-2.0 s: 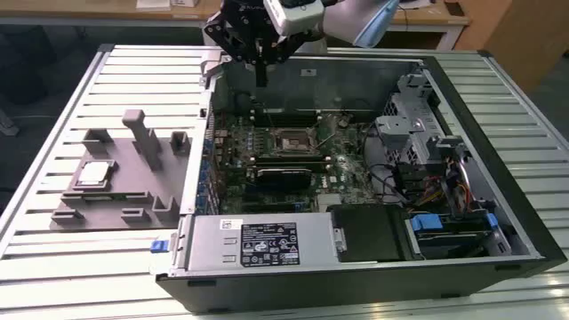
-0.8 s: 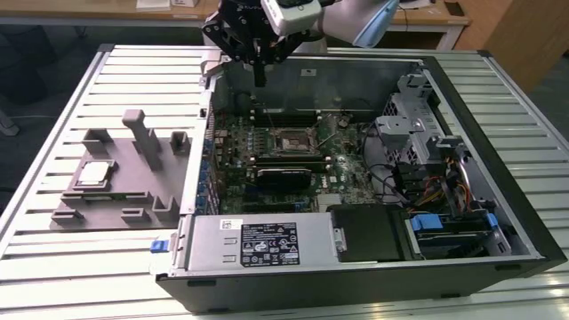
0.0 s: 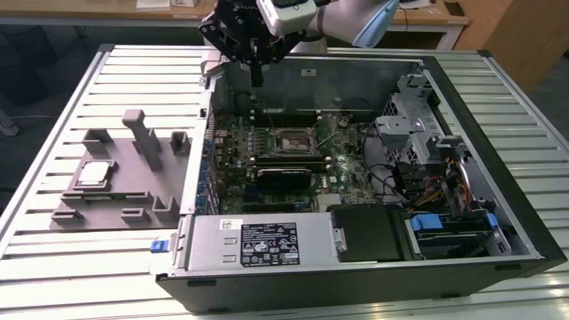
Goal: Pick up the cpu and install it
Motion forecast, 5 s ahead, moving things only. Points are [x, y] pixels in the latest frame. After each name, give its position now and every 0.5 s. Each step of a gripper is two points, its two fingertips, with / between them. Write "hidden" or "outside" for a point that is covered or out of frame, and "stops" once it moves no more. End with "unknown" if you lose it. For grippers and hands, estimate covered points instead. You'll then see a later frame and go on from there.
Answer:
gripper: [258, 83]/[257, 83] [256, 83]/[256, 83] [254, 83]/[254, 83] [251, 83]/[251, 83] [249, 83]/[249, 83] [246, 83]/[246, 83] [244, 83]/[243, 83] [242, 83]/[241, 83] [239, 83]/[239, 83] [237, 83]/[236, 83] [234, 83]/[233, 83]

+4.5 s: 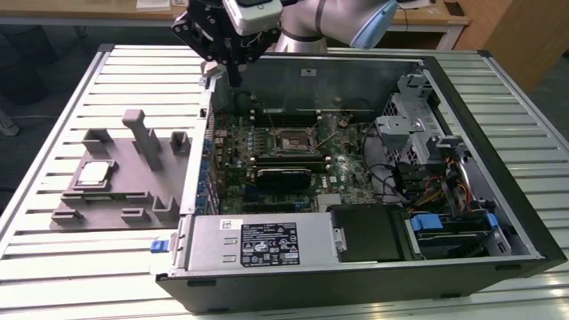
gripper: [237, 83]/[236, 83] [234, 83]/[233, 83] [231, 83]/[230, 83] [227, 83]/[227, 83] [223, 83]/[223, 83] [218, 83]/[218, 83] [213, 83]/[213, 83] [209, 83]/[209, 83] [206, 83]/[206, 83] [203, 83]/[202, 83] [199, 83]/[198, 83]

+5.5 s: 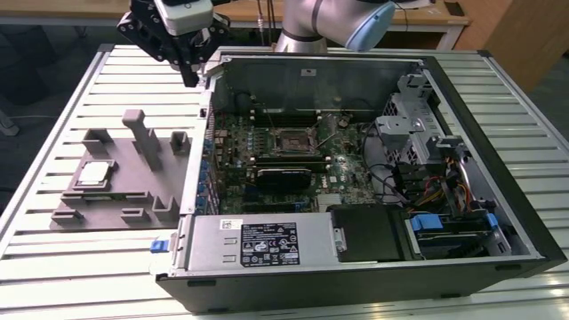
gripper: [193, 83]/[193, 83] [189, 83]/[188, 83] [184, 83]/[183, 83] [178, 83]/[178, 83] [173, 83]/[173, 83] [169, 83]/[168, 83] [165, 83]/[165, 83] [161, 83]/[161, 83] [156, 83]/[156, 83] [152, 83]/[152, 83] [148, 83]/[148, 83]

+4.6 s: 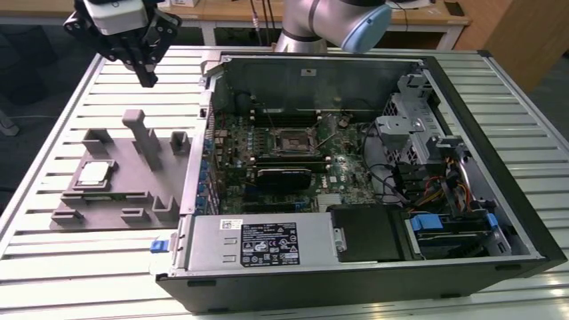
gripper: [151, 83]/[151, 83] [147, 83]/[147, 83] [142, 83]/[142, 83] [138, 83]/[138, 83] [133, 83]/[133, 83] [129, 84]/[128, 84] [125, 84]/[125, 84] [122, 85]/[122, 85] [120, 87]/[120, 87] [119, 89]/[119, 89] [119, 92]/[119, 92]

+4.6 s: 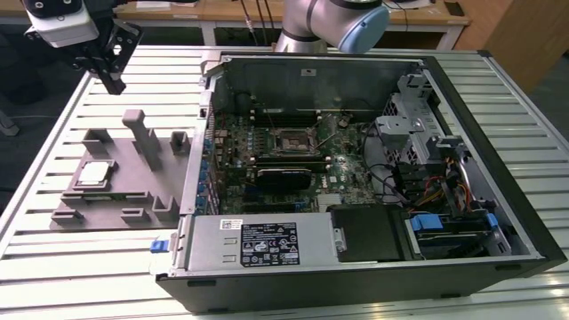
gripper: [119, 90]/[119, 90] [119, 93]/[118, 93] [118, 95]/[118, 95] [118, 97]/[118, 97] [117, 99]/[117, 99] [116, 102]/[115, 102] [113, 104]/[112, 104] [110, 107]/[109, 107] [107, 109]/[107, 109] [105, 112]/[105, 112] [103, 114]/[103, 114]

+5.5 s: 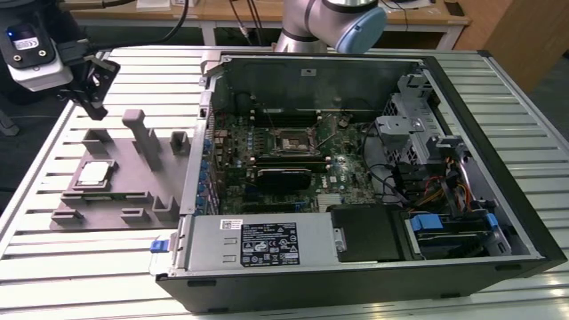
gripper: [102, 116]/[101, 116] [99, 118]/[99, 118] [97, 121]/[97, 121] [96, 124]/[96, 124] [95, 125]/[94, 125] [95, 125]/[94, 125] [94, 125]/[93, 125] [92, 126]/[92, 126] [89, 127]/[89, 127] [86, 127]/[85, 127] [83, 128]/[82, 128]

